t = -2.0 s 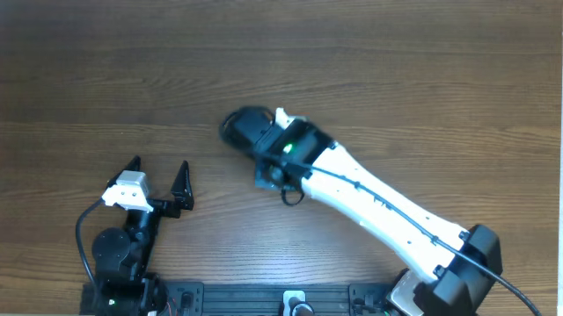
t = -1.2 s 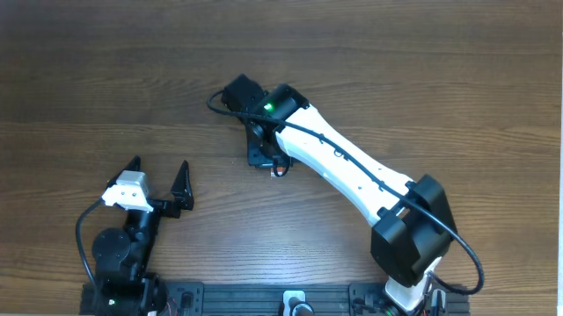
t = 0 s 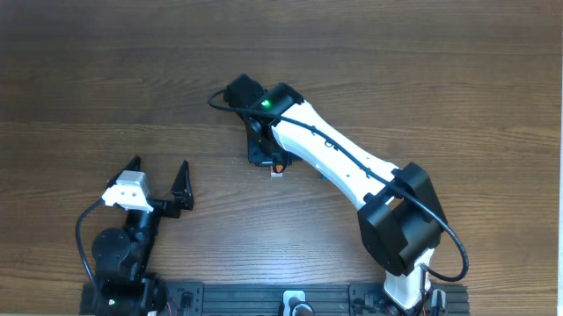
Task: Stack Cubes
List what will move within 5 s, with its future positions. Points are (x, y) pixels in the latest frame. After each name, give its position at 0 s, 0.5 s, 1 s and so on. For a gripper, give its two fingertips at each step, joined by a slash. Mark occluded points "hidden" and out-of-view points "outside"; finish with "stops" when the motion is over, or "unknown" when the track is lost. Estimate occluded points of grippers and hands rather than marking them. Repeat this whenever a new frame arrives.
robot's right gripper: (275, 158)/(280, 158) (275, 158)/(280, 158) (275, 159)/(280, 159) (270, 162)/(287, 161) (261, 162)/(295, 161) (263, 153)/(309, 151) (302, 156)/(350, 158) (309, 163)/(352, 167) (316, 169)/(356, 172) (313, 169)/(348, 169) (322, 170)/(339, 169)

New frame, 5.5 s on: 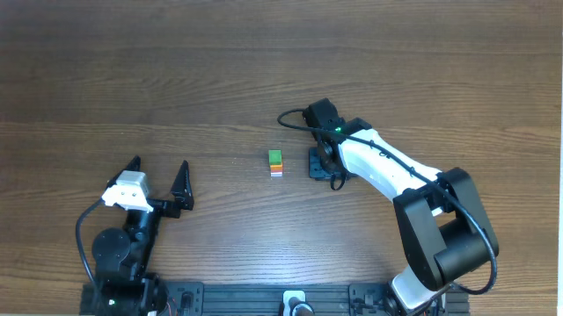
robot's right gripper: (325, 169)/(336, 169) (328, 169)/(333, 169) (328, 169)/(333, 169) (328, 155)/(334, 155) (283, 152)/(290, 151) (277, 149)/(283, 149) (273, 150)/(280, 150) stops

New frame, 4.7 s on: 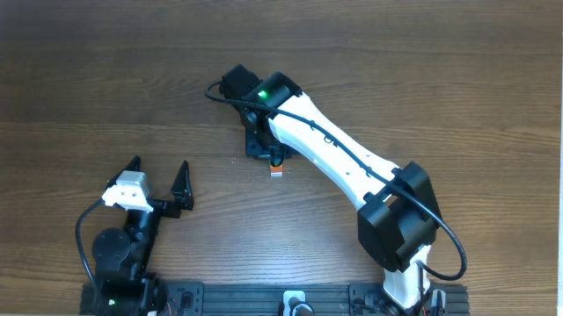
robot's right gripper: (274, 151)/(280, 151) (270, 153)/(285, 153) (257, 153)/(297, 152) (278, 127)/(321, 128) (367, 82)/(416, 89) (399, 125)/(454, 132) (401, 156)/(453, 159) (382, 161)/(428, 161) stops

